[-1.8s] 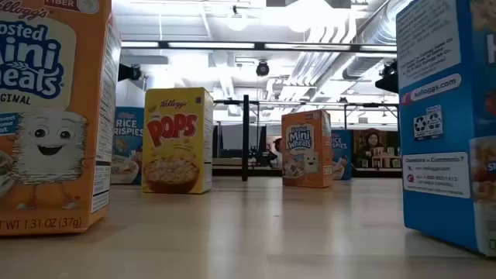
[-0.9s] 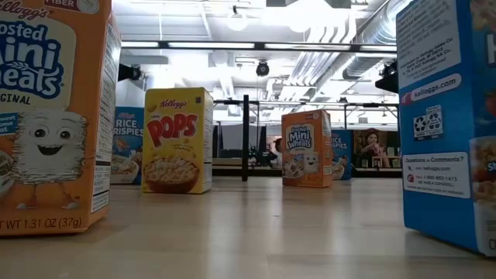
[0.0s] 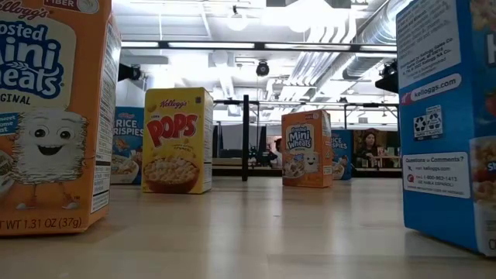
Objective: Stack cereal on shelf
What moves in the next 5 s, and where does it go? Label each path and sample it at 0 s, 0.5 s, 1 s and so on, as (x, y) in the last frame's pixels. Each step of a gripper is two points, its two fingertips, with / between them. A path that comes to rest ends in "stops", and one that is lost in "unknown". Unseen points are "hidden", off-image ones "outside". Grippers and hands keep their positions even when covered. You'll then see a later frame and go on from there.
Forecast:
orange Mini-Wheats cereal box: (307, 149) (307, 149) (307, 149) (307, 149) (307, 149) (307, 149) (284, 107) (226, 60) hidden hidden hidden
robot's left gripper: (133, 72)/(133, 72) (135, 71)/(135, 71) (136, 74)/(136, 74) (137, 84)/(137, 80) (138, 87)/(138, 83) (138, 87)/(138, 83) (138, 87)/(138, 83) (138, 87)/(138, 83) (138, 91)/(138, 87) stops
robot's right gripper: (375, 85)/(375, 85) (385, 45)/(385, 45) (354, 52)/(355, 55) (301, 88)/(312, 101) (292, 110)/(305, 118) (301, 127)/(311, 131) (291, 101)/(296, 106) (225, 15)/(228, 22) (202, 66)/(205, 69) (198, 113)/(201, 113) (197, 117)/(201, 118)

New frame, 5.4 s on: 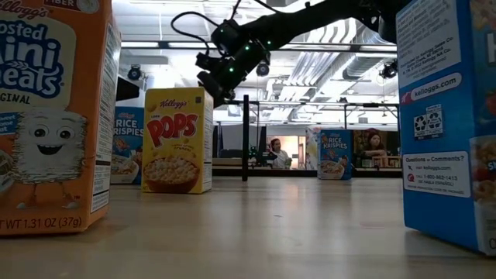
robot's left gripper: (139, 94)/(138, 90) (139, 94)/(139, 91) (139, 92)/(139, 92) (143, 84)/(143, 83) (172, 83)/(173, 82) (199, 114)/(199, 114) (194, 119)/(195, 119) (194, 123)/(195, 123) (189, 91)/(190, 91) (146, 83)/(145, 77) (131, 119)/(127, 110)
robot's right gripper: (190, 112)/(197, 113) (200, 98)/(203, 99) (194, 113)/(195, 113) (199, 101)/(199, 101) (231, 75)/(231, 75) (267, 63)/(267, 63) (272, 64)/(272, 64) (273, 64)/(273, 64) (274, 69)/(274, 69) (266, 76)/(266, 76) (264, 71)/(264, 71)

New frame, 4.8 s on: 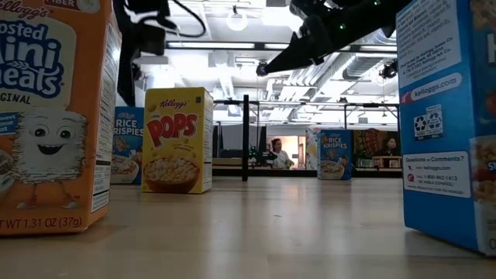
blue Rice Krispies cereal box: (126, 145) (127, 131) (129, 117) (131, 102) (149, 102) (167, 101) (185, 101) (200, 125) (205, 135) stops
robot's left gripper: (133, 109)/(129, 100) (131, 126)/(126, 121) (132, 118)/(127, 115) (138, 85)/(134, 85) (133, 97)/(131, 98) (144, 97)/(143, 96) (186, 89)/(185, 89) (206, 111)/(205, 113) (206, 115)/(205, 118) (197, 96)/(196, 97) (167, 114)/(167, 114)

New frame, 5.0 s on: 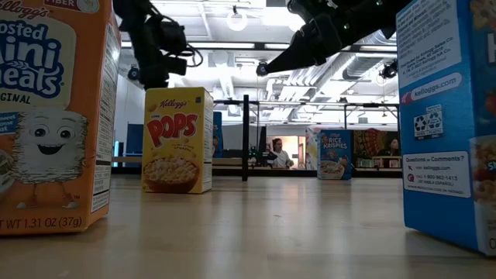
yellow Pops cereal box: (177, 140) (177, 140) (177, 140) (177, 140) (177, 140) (177, 140) (177, 140) (171, 132) (142, 101) (133, 110) (129, 123)
robot's left gripper: (167, 114)/(167, 114) (201, 123)/(201, 123) (202, 125)/(202, 125) (201, 103)/(201, 103) (176, 65)/(169, 58) (192, 89)/(177, 70) (192, 107)/(179, 96) (184, 103)/(174, 97) (146, 71)/(139, 69) (141, 91)/(138, 91) (138, 105)/(136, 105)

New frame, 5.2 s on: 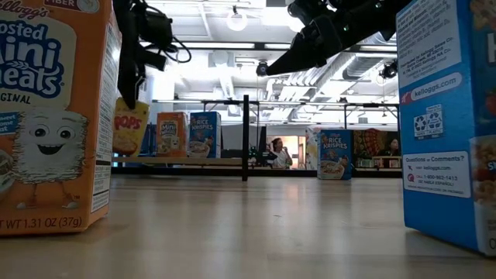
yellow Pops cereal box: (128, 128) (128, 129) (128, 130) (128, 130) (128, 130) (131, 131) (134, 132) (137, 133) (139, 133) stops
robot's left gripper: (135, 112)/(132, 112) (133, 104)/(129, 106) (119, 95)/(117, 94) (120, 132)/(120, 132) (124, 138)/(124, 138) (123, 140)/(123, 140) (130, 140)/(130, 140) (136, 145)/(136, 145) (138, 144)/(138, 144) (142, 142)/(142, 142) (141, 138)/(141, 138)

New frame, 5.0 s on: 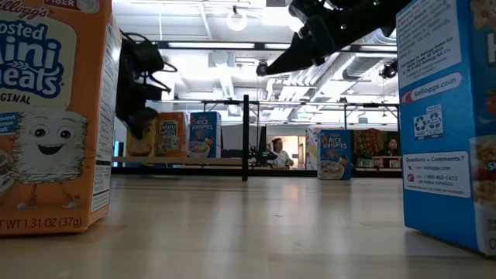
yellow Pops cereal box: hidden hidden hidden hidden hidden hidden hidden hidden (229, 92) (191, 138) (179, 147)
robot's left gripper: (141, 138)/(141, 138) (153, 106)/(153, 106) (177, 64)/(177, 64) (175, 80)/(175, 80) (174, 86)/(174, 86) (173, 87)/(173, 87) (173, 87)/(173, 87) (174, 87)/(174, 87) (173, 89)/(173, 89) (170, 95)/(170, 95) (169, 97)/(169, 96)
robot's right gripper: (266, 72)/(266, 72) (310, 88)/(308, 89) (334, 113)/(333, 113) (337, 105)/(337, 108) (407, 93)/(422, 97) (434, 122)/(456, 121) (428, 125)/(440, 125) (350, 69)/(357, 76) (228, 65)/(232, 72) (197, 117)/(200, 119) (185, 113)/(189, 117)

